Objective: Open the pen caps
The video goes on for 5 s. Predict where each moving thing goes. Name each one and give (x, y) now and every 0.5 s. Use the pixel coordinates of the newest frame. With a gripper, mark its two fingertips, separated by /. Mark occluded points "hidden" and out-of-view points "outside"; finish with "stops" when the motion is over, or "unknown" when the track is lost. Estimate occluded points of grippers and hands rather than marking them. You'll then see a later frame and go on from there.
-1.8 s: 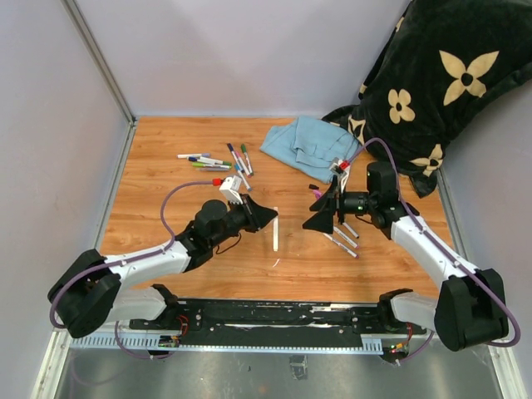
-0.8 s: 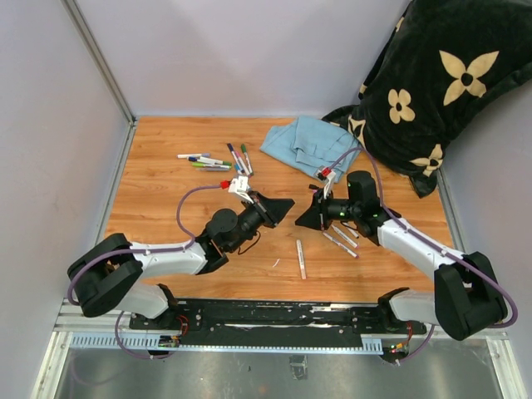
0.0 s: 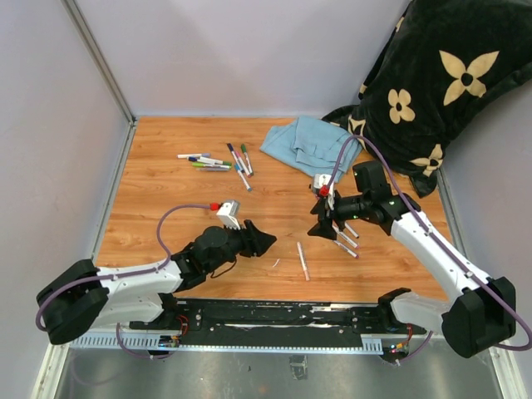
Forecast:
white pen with peach tip: (303, 261) (303, 261) (303, 261) hidden hidden hidden (278, 247) (278, 247) (279, 246) (282, 244) (281, 240)
peach pen cap: (307, 276) (307, 276) (307, 276) hidden hidden hidden (264, 254) (264, 254) (265, 252) (268, 249) (266, 240)
robot's left gripper: (264, 235)/(276, 237) (287, 252)/(305, 253) (288, 261)/(307, 261) (300, 263)/(306, 263) (283, 251)/(287, 254) (268, 219)/(283, 231) (244, 239)/(257, 241) (221, 226)/(242, 221) (214, 229)/(235, 223) (216, 234)/(235, 228) (233, 235)/(246, 229)
robot's right gripper: (308, 232)/(311, 213) (326, 219)/(334, 201) (336, 209)/(348, 192) (338, 207)/(350, 191) (339, 206)/(352, 190) (330, 219)/(338, 198) (316, 256)/(311, 225) (304, 257)/(295, 232) (288, 251)/(282, 237) (287, 245)/(286, 242) (292, 236)/(292, 234)

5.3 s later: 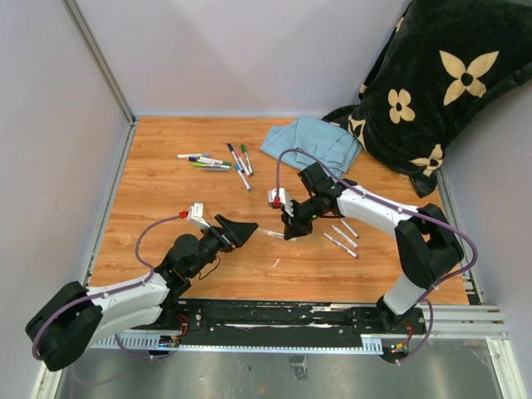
white pen with peach tip: (278, 234) (275, 233) (275, 232) (278, 232) (282, 233) (292, 237) (312, 248) (324, 251) (327, 250) (330, 250) (333, 251)
robot's left gripper: (244, 228)/(256, 223) (258, 222)/(267, 218) (264, 220)/(266, 219) (270, 218)/(271, 218) (271, 215)/(273, 214) (217, 181)/(218, 180) (228, 210)/(229, 209) (231, 219)/(232, 218) stops
robot's right gripper: (285, 237)/(284, 235) (280, 236)/(280, 234) (280, 236)/(280, 234) (280, 241)/(279, 226) (279, 234)/(279, 232) (284, 242)/(283, 240) (313, 255)/(313, 253) (324, 257)/(325, 254) (326, 254)/(326, 252) (332, 251)/(333, 249) (331, 253)/(334, 248)

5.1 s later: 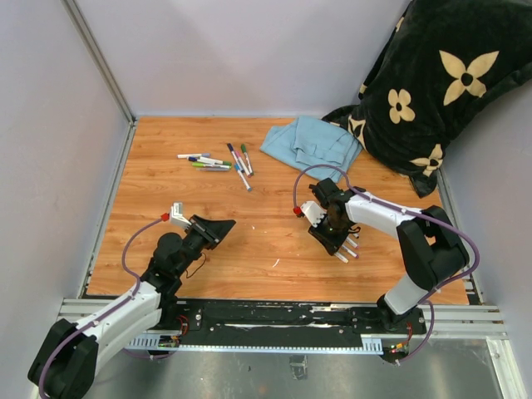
robot's left gripper: (232, 221)/(233, 220) (236, 225)/(237, 224) (259, 232)/(260, 231) (284, 228)/(286, 227) (300, 217)/(302, 216) (304, 215)/(307, 213) (297, 216)/(303, 212) (284, 208)/(291, 206) (244, 198)/(267, 197) (222, 194)/(248, 191) (229, 187)/(255, 185)
robot's right gripper: (331, 253)/(334, 248) (329, 251)/(334, 243) (329, 244)/(335, 232) (335, 235)/(342, 223) (336, 234)/(344, 221) (338, 232)/(346, 219) (338, 232)/(347, 219) (337, 231)/(346, 218) (335, 230)/(344, 216) (322, 209)/(330, 189) (319, 220)/(327, 202)

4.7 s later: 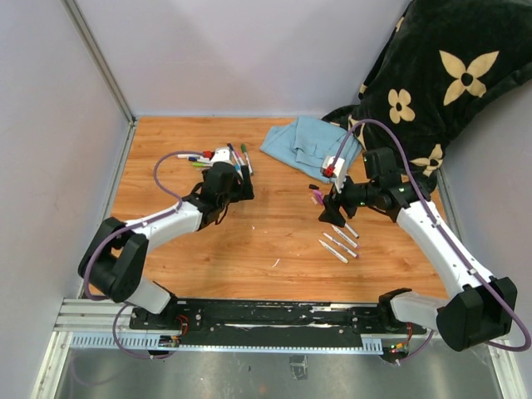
white pen with light blue cap: (243, 178) hidden (244, 179) (244, 179) (242, 178) (237, 187) (231, 206) (231, 208) (231, 207) (235, 213) (273, 235)
robot's left gripper: (226, 188)/(251, 186) (229, 186)/(255, 184) (225, 179)/(251, 178) (227, 176)/(249, 176) (236, 177)/(246, 177) (236, 186)/(239, 186) (226, 210)/(233, 211) (228, 207)/(233, 208) (229, 208)/(234, 208) (235, 212)/(235, 212) (269, 215)/(269, 215)
robot's right gripper: (319, 218)/(327, 199) (320, 219)/(328, 201) (320, 219)/(328, 201) (320, 220)/(328, 201) (320, 220)/(328, 201) (320, 220)/(328, 201) (320, 220)/(328, 201) (323, 218)/(332, 200) (321, 219)/(329, 201) (316, 224)/(323, 206) (307, 227)/(311, 212)

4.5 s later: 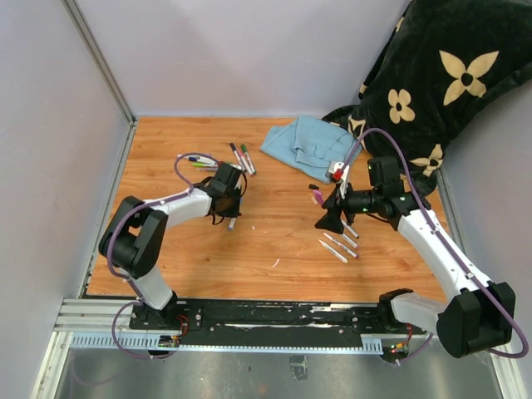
white pen with light blue cap: (235, 214) (276, 237) (309, 257) (309, 259) (308, 259) (300, 256) (286, 249) (271, 243) (265, 240) (264, 237) (267, 227)
robot's left gripper: (235, 214)/(236, 214) (273, 215)/(273, 215) (291, 205)/(292, 205) (281, 217)/(296, 234) (293, 247)/(299, 272) (306, 243)/(307, 267) (312, 256)/(311, 264) (280, 246)/(281, 249) (268, 233)/(273, 238) (270, 234)/(270, 234) (272, 220)/(272, 221)
robot's right gripper: (315, 225)/(322, 207) (306, 226)/(310, 211) (305, 220)/(311, 209) (321, 212)/(330, 198) (327, 211)/(335, 197) (329, 209)/(338, 196) (330, 209)/(339, 195) (331, 209)/(339, 195) (331, 209)/(339, 195) (330, 209)/(338, 195) (311, 221)/(318, 210)

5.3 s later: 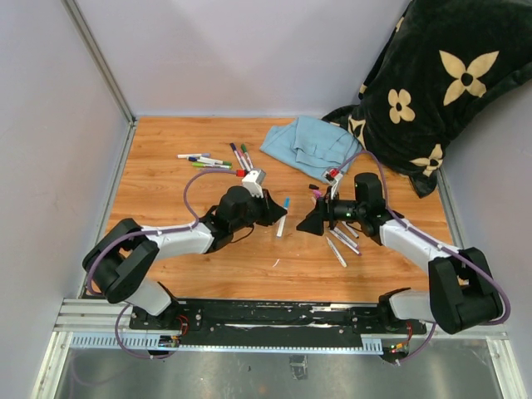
white pen with light blue cap: (283, 217) (293, 214) (295, 212) (296, 217) (298, 223) (298, 224) (299, 224) (299, 224) (301, 225) (312, 235) (322, 244)
robot's left gripper: (285, 211)/(286, 211) (297, 208)/(298, 208) (277, 208)/(287, 213) (260, 209)/(271, 223) (269, 215)/(278, 228) (279, 208)/(289, 218) (292, 206)/(295, 209) (296, 208)/(296, 208) (293, 203)/(293, 203) (253, 136)/(253, 136) (265, 196)/(265, 195)
robot's right gripper: (297, 227)/(306, 217) (292, 227)/(294, 224) (291, 224)/(292, 222) (296, 233)/(296, 231) (298, 236)/(298, 235) (298, 238)/(298, 236) (298, 238)/(298, 236) (297, 239)/(297, 230) (294, 227)/(294, 225) (297, 231)/(298, 230) (318, 245)/(320, 244)

